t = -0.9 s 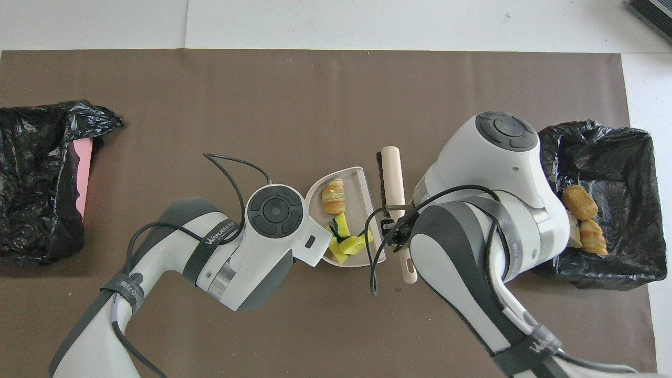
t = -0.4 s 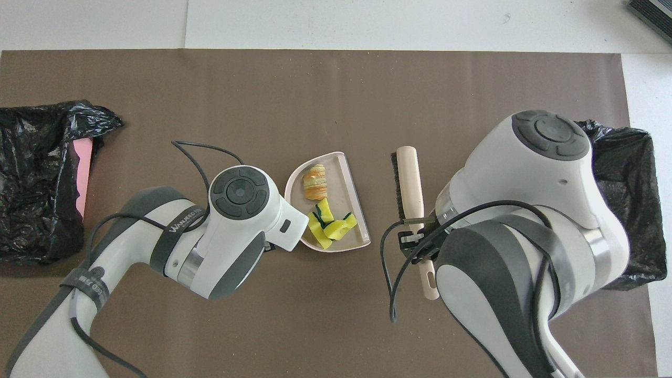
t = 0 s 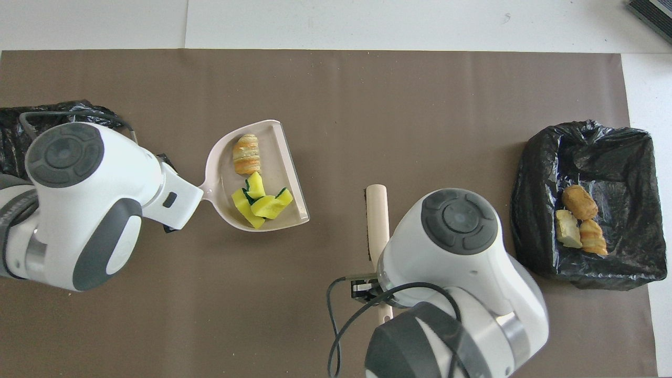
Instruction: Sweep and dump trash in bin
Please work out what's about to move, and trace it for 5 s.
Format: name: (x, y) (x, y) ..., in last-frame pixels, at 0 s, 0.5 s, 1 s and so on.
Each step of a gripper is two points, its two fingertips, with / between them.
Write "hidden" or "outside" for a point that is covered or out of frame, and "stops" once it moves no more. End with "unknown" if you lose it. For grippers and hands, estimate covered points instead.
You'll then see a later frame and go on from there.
beige dustpan: (249, 178) (126, 157) (19, 176) (3, 196) hidden hidden hidden hidden (36, 158) (119, 147) (211, 141)
beige hand brush: (379, 255) (341, 301) (342, 314) (344, 320) (348, 317) stops
striped bread roll: (247, 154) (120, 136) (6, 155) hidden hidden hidden (1, 175) (1, 175) hidden hidden hidden
yellow-green sponge scraps: (261, 202) (144, 180) (23, 200) hidden hidden hidden (2, 220) (6, 220) (6, 220) (6, 220) hidden
robot's left gripper: (183, 205)/(180, 191) (59, 200)/(51, 187) outside outside outside outside outside outside outside (75, 199)/(62, 189) (194, 196)/(179, 191)
robot's right gripper: (389, 300)/(375, 300) (347, 340)/(334, 340) (347, 351)/(336, 351) (350, 358)/(339, 357) (353, 354)/(342, 354) (355, 350)/(344, 350) (365, 343)/(332, 343) (389, 276)/(346, 271) (427, 230)/(380, 224) (478, 208)/(423, 200) (566, 196)/(503, 187)

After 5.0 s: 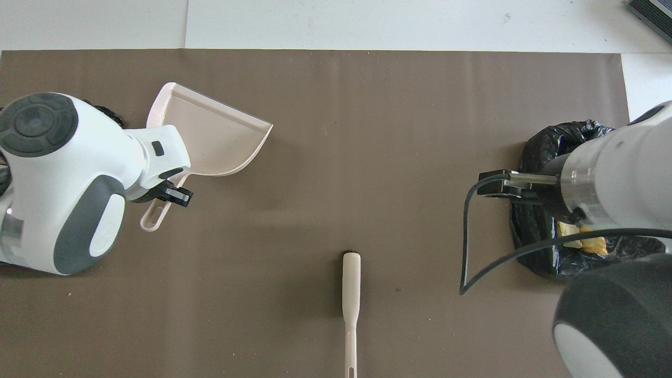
beige dustpan: (205, 141) (281, 140) (339, 142) (356, 148) stops
robot's left gripper: (185, 196)/(171, 191) (301, 195)/(287, 193) (348, 184)/(335, 184) (367, 188)/(354, 188) (366, 190)/(347, 190) (350, 176)/(307, 179) (227, 171)/(178, 170) (100, 179)/(41, 173) (56, 189)/outside (50, 188)/outside (51, 190)/outside
robot's right gripper: (559, 197)/(496, 188) (654, 182)/(591, 176) outside/(621, 179) (667, 183)/(609, 176) (663, 182)/(604, 176) (663, 182)/(604, 177) (660, 183)/(602, 177) (661, 183)/(603, 177) (655, 182)/(597, 178) (644, 181)/(586, 178) (643, 181)/(584, 179)

